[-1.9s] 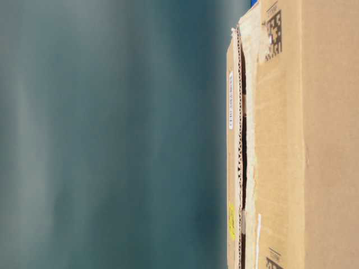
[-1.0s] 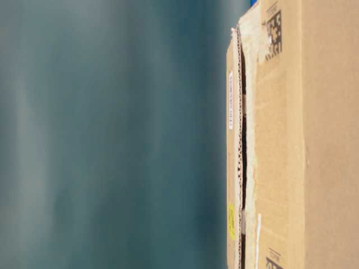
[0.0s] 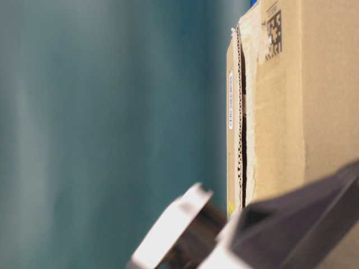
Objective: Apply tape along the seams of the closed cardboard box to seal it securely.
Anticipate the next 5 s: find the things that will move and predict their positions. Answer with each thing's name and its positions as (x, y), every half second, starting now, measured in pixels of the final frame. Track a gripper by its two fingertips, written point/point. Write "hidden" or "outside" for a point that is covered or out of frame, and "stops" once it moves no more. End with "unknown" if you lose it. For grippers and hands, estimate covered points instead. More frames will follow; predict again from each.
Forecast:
strip of tan tape: hidden hidden hidden hidden (275, 73) (200, 97) (213, 122) (233, 132) (239, 139) stops
left gripper: outside outside outside outside (197, 108)/(210, 113) (154, 117)/(163, 121) (171, 137)/(180, 140) (200, 158)/(207, 162) (218, 168)/(223, 174) (222, 170)/(227, 176) (223, 169)/(228, 175)
right gripper: outside outside outside outside outside outside outside outside outside (85, 13)/(93, 13) (100, 87)/(109, 86)

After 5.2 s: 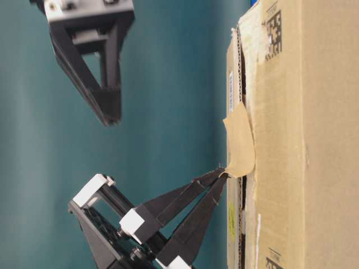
strip of tan tape: (240, 141) (240, 140) (240, 141) (240, 149) (240, 157) (242, 159) (243, 160) (239, 159) stops
left gripper: (223, 169)/(228, 174) (221, 168)/(226, 173) (221, 168)/(226, 173) (217, 166)/(228, 177) (204, 154)/(237, 193) (210, 161)/(240, 200) (216, 168)/(243, 207) (177, 165)/(212, 197) (114, 189)/(146, 206) (116, 174)/(126, 175) (201, 151)/(209, 154)
right gripper: (108, 124)/(117, 123) (176, 141)/(189, 139) (224, 143)/(238, 141) (234, 145)/(248, 144) (233, 145)/(247, 144) (234, 145)/(248, 143) (236, 144)/(250, 143) (231, 130)/(245, 128) (156, 124)/(165, 122) (147, 143)/(153, 141) (202, 160)/(209, 158)

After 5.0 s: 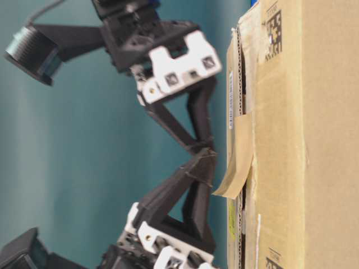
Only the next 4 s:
strip of tan tape: (238, 158) (245, 159) (248, 160) (247, 160) (245, 160) (245, 160) stops
left gripper: (206, 150)/(214, 152) (230, 165)/(235, 168) (244, 181)/(248, 186) (240, 197)/(247, 205) (167, 183)/(174, 185) (228, 163)/(237, 167) (242, 164)/(251, 167) (229, 175)/(238, 179) (216, 187)/(226, 190)
right gripper: (205, 161)/(213, 159) (229, 166)/(234, 164) (243, 155)/(248, 152) (241, 120)/(246, 118) (160, 128)/(168, 126) (213, 161)/(221, 158) (224, 160)/(232, 157) (212, 140)/(221, 138) (200, 120)/(209, 118)

